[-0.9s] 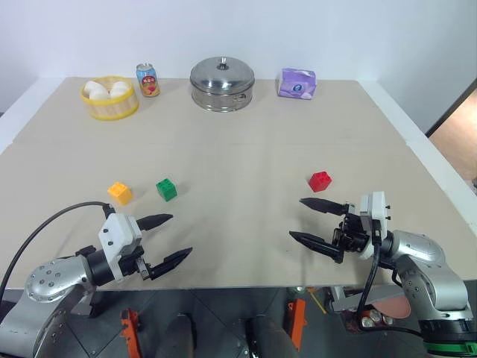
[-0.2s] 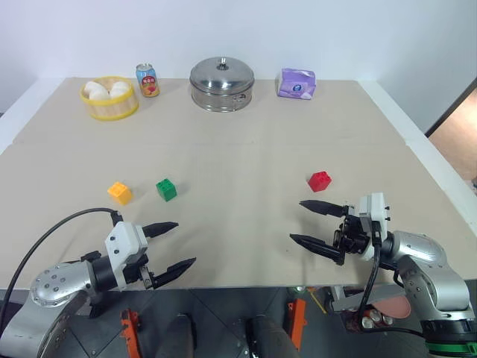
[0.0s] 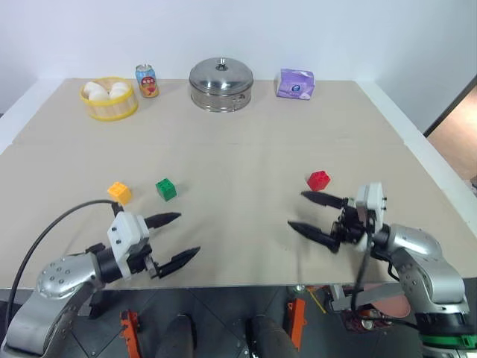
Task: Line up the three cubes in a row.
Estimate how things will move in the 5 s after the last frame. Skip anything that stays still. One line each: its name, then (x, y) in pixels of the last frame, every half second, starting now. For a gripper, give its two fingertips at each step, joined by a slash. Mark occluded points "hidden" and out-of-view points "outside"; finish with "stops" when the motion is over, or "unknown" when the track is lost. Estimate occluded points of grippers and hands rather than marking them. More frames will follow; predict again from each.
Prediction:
red cube: (320, 181) (319, 181) (318, 180) (317, 177) (286, 213) (271, 227) (269, 231) stops
green cube: (166, 189) (166, 189) (166, 189) (166, 189) (163, 190) (162, 190) (162, 190) (162, 190) (162, 190) (161, 190) (176, 210)
left gripper: (181, 214)/(200, 247) (230, 178)/(250, 210) (248, 160)/(271, 189) (248, 154)/(272, 181) (214, 196)/(225, 232) (204, 214)/(212, 254) (192, 193)/(208, 226) (161, 176)/(180, 199) (156, 177)/(174, 196) (159, 182)/(172, 195) (178, 201)/(187, 217)
right gripper: (300, 192)/(287, 222) (331, 163)/(304, 172) (324, 172)/(307, 176) (321, 172)/(305, 178) (286, 204)/(278, 221) (269, 217)/(266, 238) (257, 209)/(265, 241) (241, 182)/(246, 218) (237, 177)/(240, 214) (242, 170)/(240, 204) (250, 173)/(248, 209)

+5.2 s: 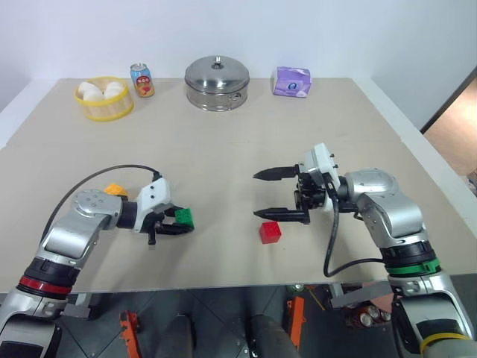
green cube: (184, 219) (209, 228) (223, 236) stops
yellow cube: (115, 195) (115, 195) (115, 195) (115, 195) hidden hidden hidden (116, 199) (141, 215) (165, 232) (176, 238)
left gripper: (188, 210)/(194, 227) (212, 219)/(218, 237) (225, 226)/(232, 246) (232, 227)/(235, 251) (216, 200)/(223, 232) (169, 184)/(185, 209) (134, 183)/(155, 200) (117, 190)/(141, 203) (148, 208)/(163, 223) (179, 227)/(184, 243) (193, 235)/(195, 251)
right gripper: (253, 176)/(253, 213) (260, 190)/(263, 229) (260, 192)/(262, 230) (262, 189)/(263, 228) (262, 173)/(265, 213) (251, 153)/(251, 194) (242, 150)/(241, 189) (239, 150)/(238, 188) (245, 158)/(245, 197) (251, 166)/(252, 206) (254, 172)/(255, 212)

